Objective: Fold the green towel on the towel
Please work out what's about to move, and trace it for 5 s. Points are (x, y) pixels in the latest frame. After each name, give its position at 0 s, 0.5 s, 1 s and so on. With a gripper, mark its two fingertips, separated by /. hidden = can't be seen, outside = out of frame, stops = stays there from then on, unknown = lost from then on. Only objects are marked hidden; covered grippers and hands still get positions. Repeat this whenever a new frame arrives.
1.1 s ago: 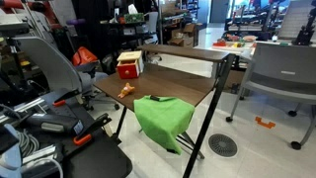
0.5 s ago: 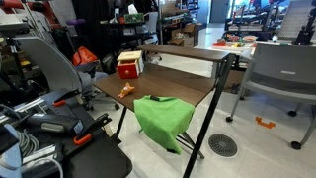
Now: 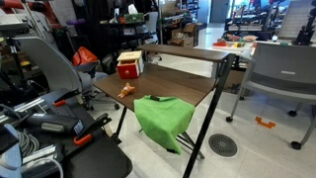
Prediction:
green towel: (163, 121) (163, 121) (163, 121) (163, 121) (163, 121) (163, 121) (164, 120) (167, 113) (167, 95) (165, 86) (162, 91)
gripper: (86, 17)/(90, 17) (139, 60)/(141, 54) (151, 82)/(153, 74) (150, 94)/(153, 85) (151, 102)/(155, 92) (155, 103)/(159, 94) (159, 102)/(160, 98) (162, 96)/(162, 96) (166, 68)/(166, 67) (160, 61)/(160, 60) (151, 84)/(151, 83)

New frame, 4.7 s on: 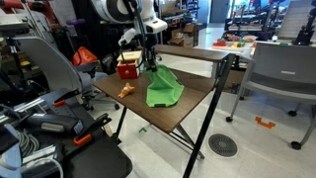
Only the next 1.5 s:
green towel: (163, 88) (160, 95) (156, 100) (155, 100)
gripper: (155, 71)/(155, 71) (150, 91)/(151, 91) (146, 106)/(147, 105) (146, 107)/(149, 99)

